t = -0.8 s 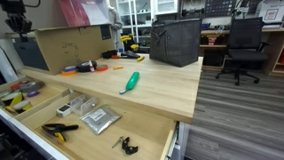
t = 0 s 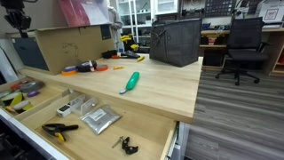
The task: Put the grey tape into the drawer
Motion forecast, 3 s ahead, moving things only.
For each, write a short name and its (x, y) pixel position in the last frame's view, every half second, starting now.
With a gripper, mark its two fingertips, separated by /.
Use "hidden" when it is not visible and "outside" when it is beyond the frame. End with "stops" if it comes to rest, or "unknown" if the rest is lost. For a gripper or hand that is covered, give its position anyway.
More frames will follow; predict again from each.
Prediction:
gripper: (26, 38)/(26, 38) (10, 58)/(1, 58) outside (12, 14)/outside (23, 10)/(9, 2) (5, 12)/outside outside

